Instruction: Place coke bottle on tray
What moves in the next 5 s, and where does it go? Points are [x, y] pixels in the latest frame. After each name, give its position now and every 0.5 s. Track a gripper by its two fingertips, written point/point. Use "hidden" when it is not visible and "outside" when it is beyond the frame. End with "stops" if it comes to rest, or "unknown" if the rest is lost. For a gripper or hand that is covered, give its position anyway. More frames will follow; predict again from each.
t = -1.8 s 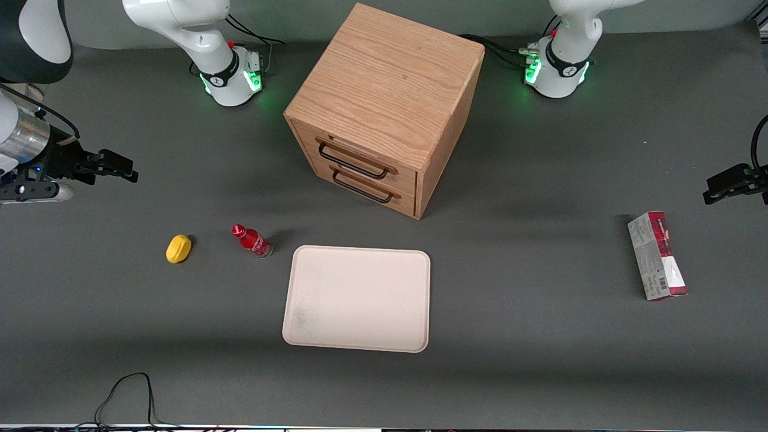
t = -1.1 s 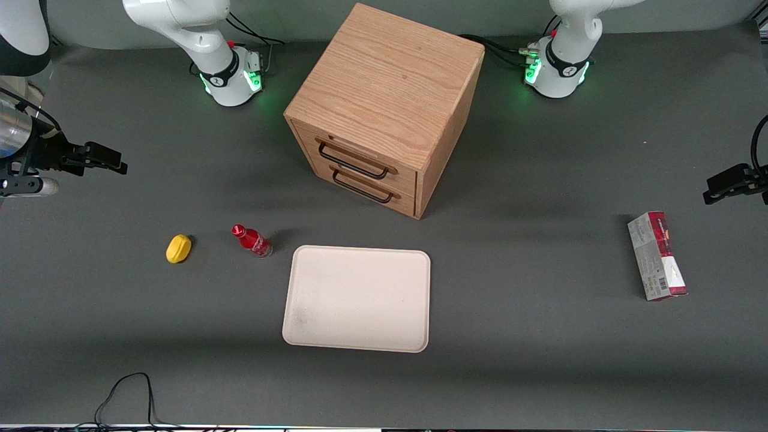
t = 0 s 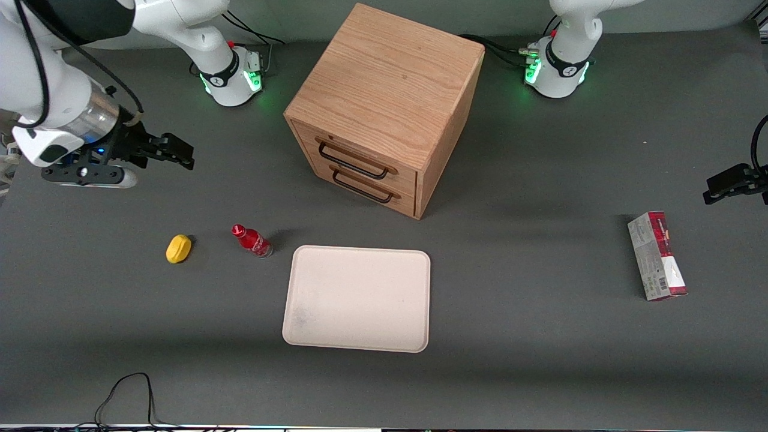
red coke bottle: [251, 241] [251, 241] [251, 241] [251, 241] [251, 241] [251, 241] [251, 241] [250, 242] [242, 237] [218, 217] [210, 224]
gripper: [147, 164]/[190, 165] [156, 159]/[199, 161] [180, 197]/[221, 199] [203, 223]/[240, 226] [216, 228]/[250, 230] [224, 230]/[258, 232] [228, 232]/[256, 233] [235, 234]/[246, 235] [229, 234]/[241, 235] [193, 207]/[207, 208] [170, 203]/[185, 205]

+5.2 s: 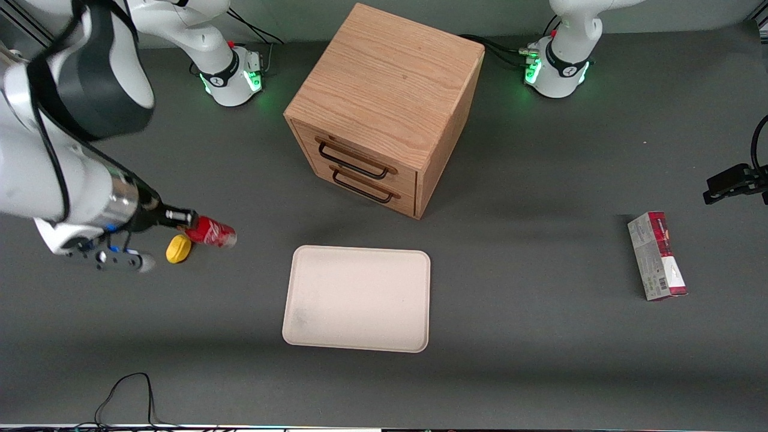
red coke bottle: [210, 232] [246, 283] [275, 318] [289, 320] [293, 317] [291, 311] stops
gripper: [181, 222]/[195, 224] [219, 298]/[232, 300] [260, 314]/[273, 317] [273, 315]/[285, 318] [279, 303]/[291, 305] [270, 300]/[298, 306] [263, 298]/[299, 306] [261, 294]/[297, 302] [237, 272]/[276, 275] [163, 214]/[207, 212] [124, 176]/[167, 174]

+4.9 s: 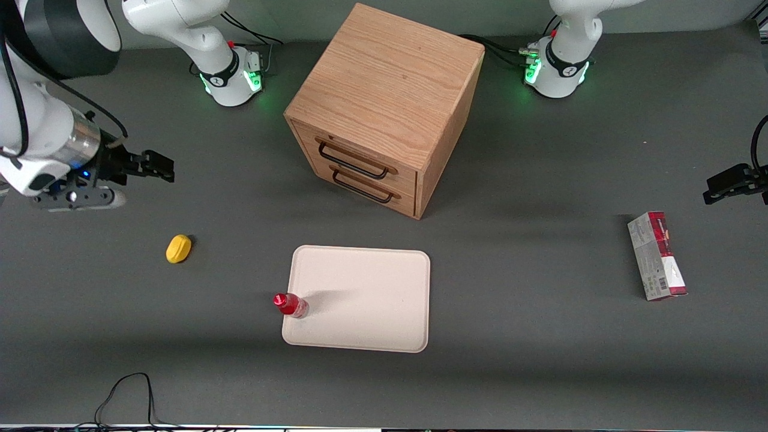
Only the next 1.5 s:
gripper: [127, 180]/[171, 177] [107, 179]/[150, 177] stops

